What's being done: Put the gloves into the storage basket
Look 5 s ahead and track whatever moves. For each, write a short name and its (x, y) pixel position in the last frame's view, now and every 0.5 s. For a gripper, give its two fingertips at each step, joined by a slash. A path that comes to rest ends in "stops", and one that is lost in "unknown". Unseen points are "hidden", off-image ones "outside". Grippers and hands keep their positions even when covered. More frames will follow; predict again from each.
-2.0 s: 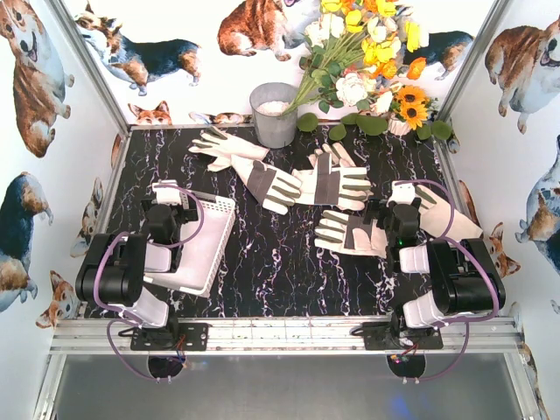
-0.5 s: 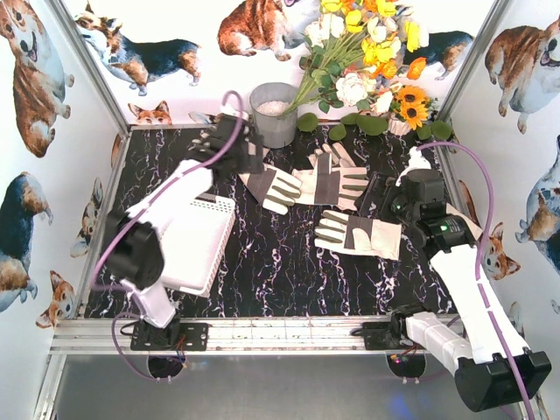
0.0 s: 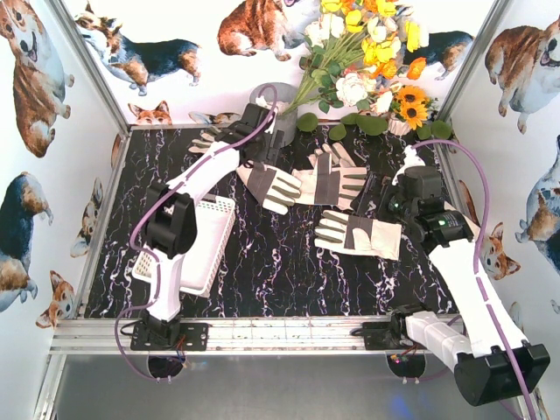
white work glove with grey band and grey thumb: (264, 182) (264, 183) (269, 181) (291, 184) (310, 186) (317, 196) (313, 225) (303, 246) (301, 250) (302, 247) (298, 231)
robot's left gripper: (252, 153)/(272, 158) (256, 166)/(263, 168) (261, 162)/(261, 162) (271, 156)/(271, 156) (288, 163)/(288, 163) (260, 168)/(283, 175) (259, 192)/(277, 221) (277, 227)/(285, 256) (283, 242)/(288, 261) (282, 253)/(283, 255) (290, 240)/(290, 240)
robot's right gripper: (352, 202)/(380, 208) (353, 190)/(381, 196) (350, 188)/(378, 193) (333, 184)/(355, 187) (320, 193)/(335, 194) (328, 201)/(329, 201) (321, 231)/(321, 231) (309, 249)/(309, 249) (310, 245)/(310, 245) (317, 246)/(317, 246) (318, 233)/(338, 223)

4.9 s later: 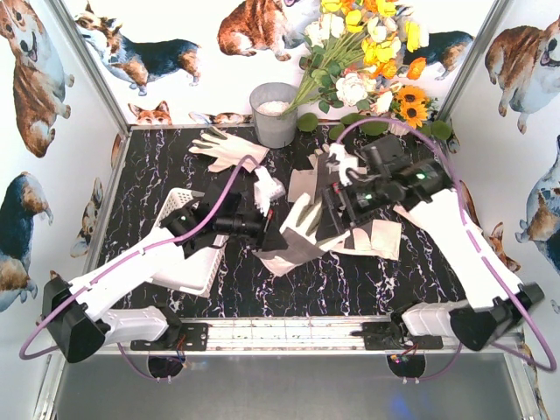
white work glove with grey band and grey thumb: (297, 238) (304, 190) (310, 193) (306, 194) (297, 222) (290, 256) (295, 268) (298, 269) (300, 268) (300, 268) (294, 271)
robot's left gripper: (288, 246)/(288, 246) (301, 194)/(301, 194) (311, 193)/(311, 193) (298, 199)/(298, 199) (284, 226)/(289, 224) (276, 256)/(282, 254) (263, 267)/(272, 264) (260, 278)/(268, 275) (266, 272)/(269, 271) (268, 273)/(268, 273) (259, 281)/(259, 281)
robot's right gripper: (315, 237)/(335, 227) (317, 199)/(337, 202) (317, 190)/(334, 192) (320, 195)/(322, 194) (303, 212)/(303, 212) (296, 244)/(296, 244) (305, 261)/(305, 261) (307, 261)/(310, 262) (319, 263)/(332, 266) (314, 270)/(317, 270) (311, 274)/(314, 275)

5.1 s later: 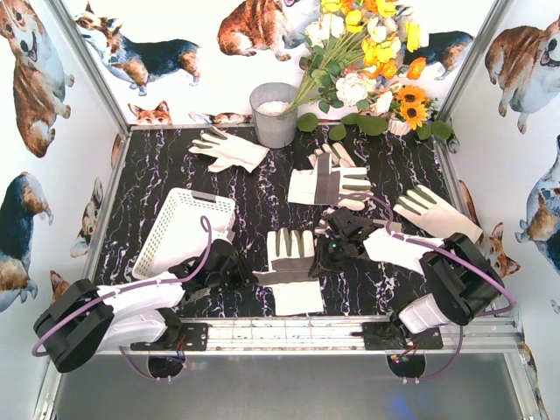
white work glove with grey band and folded thumb: (359, 236) (359, 236) (359, 236) (359, 236) (359, 236) (353, 236) (357, 233) (354, 231) (330, 227) (323, 226) (344, 222)
robot's left gripper: (258, 280)/(258, 280) (256, 276)/(256, 276) (254, 257)/(269, 254) (210, 210)/(236, 204) (175, 218)/(202, 212) (175, 230)/(202, 225) (182, 221)/(207, 215) (227, 194)/(250, 199) (274, 205)/(294, 218) (302, 214)/(321, 231) (284, 201)/(307, 218)
robot's right gripper: (310, 274)/(313, 275) (302, 270)/(306, 271) (313, 245)/(327, 248) (362, 223)/(377, 229) (364, 235)/(376, 239) (357, 237)/(364, 238) (364, 234)/(364, 234) (361, 216)/(361, 216) (342, 207)/(342, 207) (328, 207)/(328, 207) (347, 202)/(347, 202)

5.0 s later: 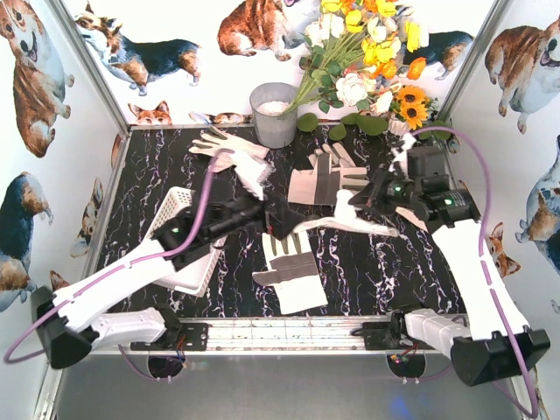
white work glove with grey band and folded thumb: (346, 221) (368, 236) (353, 243) (347, 244) (347, 244) (347, 244) (350, 248) (353, 254) stops
white work glove with grey band and grey thumb: (329, 186) (329, 186) (329, 186) (329, 186) (329, 186) (329, 186) (336, 190) (347, 196) stops
cream glove with olive finger sides: (341, 172) (341, 172) (341, 172) (341, 172) (341, 172) (341, 172) (347, 176) (356, 182) stops
robot's left gripper: (280, 199)/(304, 215) (237, 191)/(265, 196) (227, 196)/(254, 198) (218, 198)/(245, 196) (189, 194)/(216, 188) (178, 198)/(205, 189) (179, 197)/(204, 187) (185, 185)/(208, 172) (192, 162)/(207, 144) (202, 159)/(212, 146) (210, 157)/(216, 148)
robot's right gripper: (350, 200)/(350, 200) (372, 220)/(372, 220) (347, 238)/(348, 239) (343, 224)/(358, 230) (350, 199)/(363, 208) (353, 198)/(365, 207) (359, 205)/(361, 207) (379, 216)/(381, 218) (378, 200)/(393, 211) (371, 202)/(388, 212) (372, 203)/(389, 213)

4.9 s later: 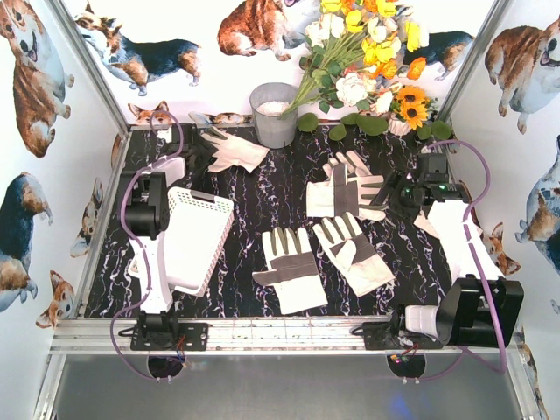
cream glove with olive finger sides: (230, 150) (231, 150) (232, 152) (240, 152) (256, 160) (275, 177) (282, 187) (291, 201) (294, 206) (291, 209) (292, 224)
robot's left gripper: (209, 159)/(215, 150) (208, 149)/(213, 144) (219, 137)/(219, 137) (218, 123)/(218, 123) (255, 155)/(255, 155) (265, 165)/(265, 165) (258, 168)/(263, 175) (263, 179)/(272, 197) (289, 201)/(283, 225) (275, 217)/(270, 238) (273, 223)/(273, 224)
robot's right gripper: (372, 203)/(389, 213) (371, 203)/(388, 213) (364, 201)/(380, 211) (340, 188)/(355, 196) (313, 182)/(320, 181) (292, 193)/(293, 186) (292, 189)/(292, 189) (298, 201)/(298, 201) (302, 207)/(302, 207) (300, 205)/(300, 205) (302, 211)/(302, 211)

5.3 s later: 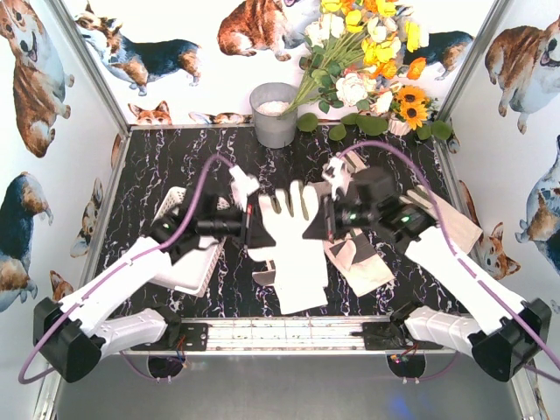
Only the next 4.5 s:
cream glove with olive finger sides: (293, 236) (294, 248) (295, 260) (294, 265) (293, 265) (292, 268) (289, 272) stops
robot's left gripper: (275, 242)/(275, 242) (278, 258)/(278, 258) (280, 266)/(280, 266) (279, 269)/(279, 269) (275, 267)/(275, 267) (274, 272)/(274, 272) (256, 275)/(268, 276) (260, 258)/(271, 258) (267, 279)/(270, 279) (267, 279)/(273, 279)
robot's right gripper: (304, 234)/(304, 234) (304, 248)/(304, 248) (305, 256)/(305, 256) (305, 260)/(305, 260) (302, 258)/(302, 258) (301, 263)/(301, 263) (304, 267)/(314, 266) (309, 263)/(324, 261) (303, 276)/(307, 276) (301, 279)/(311, 278)

